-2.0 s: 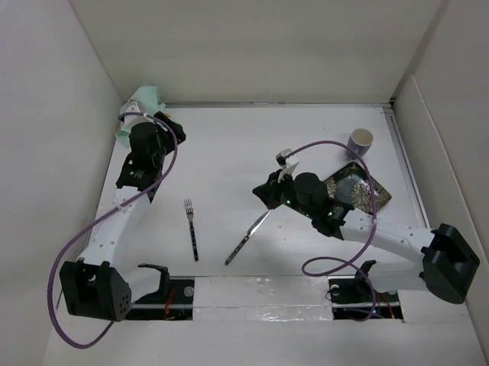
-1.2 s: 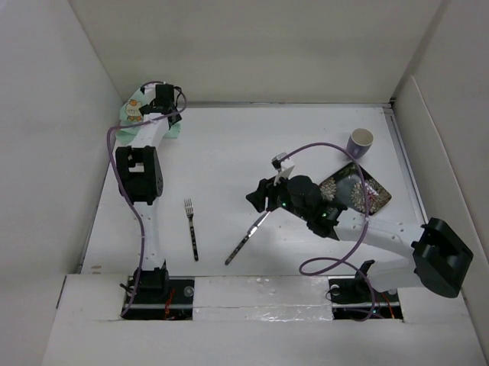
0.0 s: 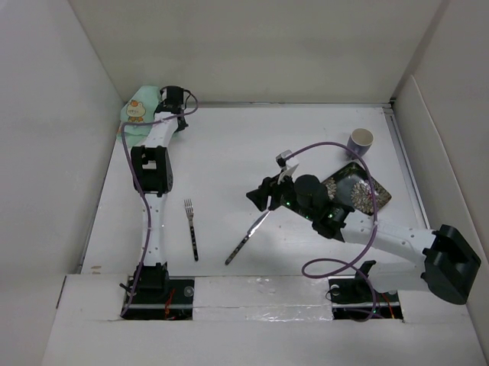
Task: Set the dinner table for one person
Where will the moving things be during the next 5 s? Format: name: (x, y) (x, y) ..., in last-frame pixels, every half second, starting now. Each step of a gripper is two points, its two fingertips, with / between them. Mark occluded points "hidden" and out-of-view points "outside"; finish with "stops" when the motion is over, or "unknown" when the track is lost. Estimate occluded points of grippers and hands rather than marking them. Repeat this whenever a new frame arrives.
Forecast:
green cartoon placemat: (144, 117) (191, 124) (239, 147) (239, 145) (239, 143) (241, 142) (250, 136) (242, 101) (248, 90) (245, 111) (240, 142)
robot's left gripper: (176, 131)/(178, 131) (225, 134)/(226, 133) (231, 133)/(245, 127) (209, 140)/(225, 132) (214, 140)/(227, 133) (221, 133)/(222, 133) (200, 101)/(202, 100) (180, 55)/(182, 54) (184, 65)/(186, 64) (169, 143)/(188, 129) (172, 173)/(188, 160)
robot's right gripper: (246, 193)/(257, 187) (257, 185)/(259, 185) (264, 167)/(277, 167) (271, 162)/(281, 164) (269, 159)/(276, 161) (272, 160)/(272, 160) (293, 114)/(293, 114) (310, 87)/(310, 87) (303, 54)/(303, 54) (298, 148)/(298, 148) (308, 164)/(317, 166)

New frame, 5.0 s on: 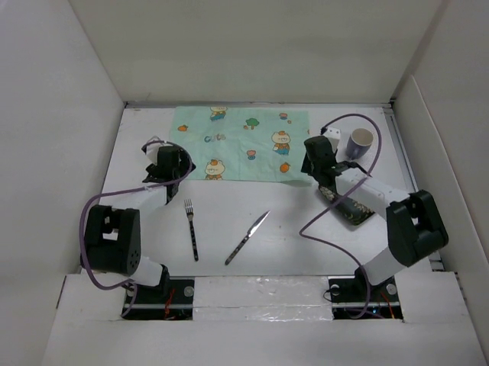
robot's left gripper: (172, 175)/(188, 162) (167, 182)/(183, 168) (173, 175)/(180, 169) (177, 175)/(178, 174) (164, 191)/(182, 177) (178, 149)/(192, 139) (246, 143)/(262, 139) (274, 138)/(277, 137) (289, 142)/(292, 140) (298, 146)/(302, 144) (283, 135)/(297, 131)
robot's right gripper: (308, 165)/(319, 167) (302, 175)/(309, 177) (276, 187)/(285, 188) (275, 193)/(284, 193) (282, 188)/(289, 188) (283, 156)/(291, 158) (296, 158)/(304, 160) (315, 160)/(315, 160) (314, 159)/(314, 159) (310, 159)/(310, 159) (316, 160)/(326, 163)

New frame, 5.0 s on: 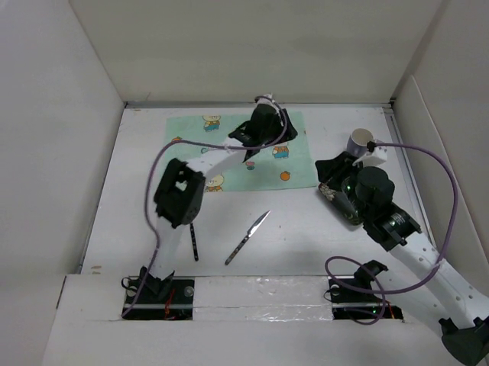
black floral square plate: (355, 192) (355, 192) (353, 191) (349, 187) (348, 181) (314, 166) (250, 151) (237, 145) stops
robot's left gripper: (283, 135)/(297, 131) (233, 159)/(245, 161) (215, 176)/(228, 182) (210, 177)/(223, 183) (211, 177)/(225, 182) (213, 174)/(228, 178) (188, 166)/(210, 166) (181, 170)/(204, 169) (181, 170)/(205, 169) (181, 170)/(204, 169) (190, 170)/(193, 170)
robot's right gripper: (316, 160)/(326, 163) (368, 189)/(377, 203) (372, 205)/(377, 216) (368, 196)/(369, 200) (377, 199)/(377, 200) (347, 158)/(347, 158) (269, 141)/(269, 141) (256, 137)/(256, 137) (253, 139)/(253, 140) (254, 138)/(262, 143) (306, 118)/(306, 118)

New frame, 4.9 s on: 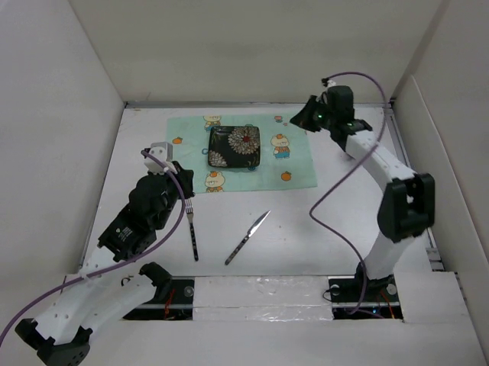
purple mug: hidden (360, 143) hidden hidden (305, 93) (296, 106) (291, 114) stops
robot's left gripper: (190, 170)/(193, 170) (188, 172)/(204, 173) (188, 172)/(205, 173) (190, 172)/(206, 173) (188, 172)/(205, 173) (187, 172)/(204, 172) (187, 173)/(204, 173) (187, 173)/(204, 173) (192, 172)/(195, 172) (189, 172)/(197, 173) (192, 173)/(200, 174)
robot's right gripper: (291, 121)/(291, 121) (356, 149)/(369, 158) (353, 145)/(362, 150) (359, 152)/(361, 153) (309, 105)/(312, 105) (297, 123)/(299, 123) (291, 126)/(293, 125) (289, 125)/(301, 125) (283, 130)/(283, 130) (240, 231)/(257, 224) (240, 243)/(253, 239)

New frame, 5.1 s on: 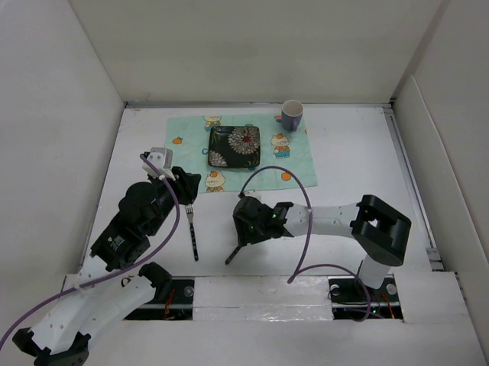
black-handled knife: (248, 238) (248, 235) (256, 232) (259, 215) (266, 178) (276, 145) (279, 145) stops
robot's left gripper: (192, 173)/(200, 174) (192, 173)/(200, 174) (190, 173)/(198, 173) (191, 173)/(199, 173) (190, 172)/(202, 173) (188, 172)/(201, 173) (188, 172)/(201, 172) (188, 173)/(201, 173) (194, 188)/(207, 186) (193, 226)/(206, 223) (191, 234)/(203, 230)
robot's right gripper: (240, 242)/(252, 239) (243, 237)/(249, 235) (255, 236)/(265, 232) (262, 239)/(262, 239) (271, 156)/(271, 156) (277, 148)/(278, 148) (280, 148)/(280, 148) (278, 154)/(284, 154) (283, 145)/(283, 145) (280, 183)/(284, 182) (283, 181)/(287, 180)

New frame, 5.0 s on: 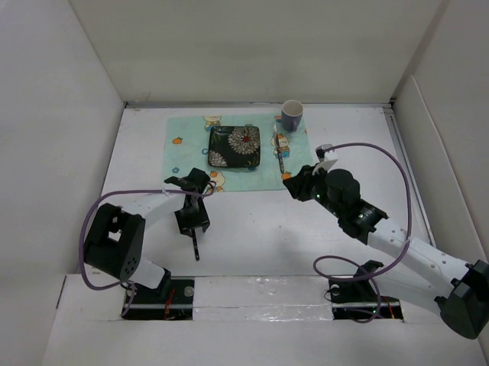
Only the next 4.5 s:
black-handled fork: (192, 230) (200, 210) (202, 154) (195, 149) (188, 146) (190, 148) (191, 152) stops
robot's left gripper: (192, 234)/(203, 230) (198, 225)/(202, 224) (202, 143)/(205, 142) (192, 144)/(195, 144) (188, 146)/(191, 146) (190, 148)/(193, 149) (190, 151)/(193, 152) (186, 154)/(195, 155) (173, 125)/(195, 121) (126, 155)/(158, 145)
robot's right gripper: (283, 180)/(287, 179) (285, 178)/(290, 178) (279, 184)/(284, 183) (276, 186)/(281, 185) (274, 189)/(279, 188) (274, 190)/(279, 189) (273, 191)/(278, 190) (274, 191)/(279, 190) (277, 191)/(277, 191) (303, 165)/(309, 163)

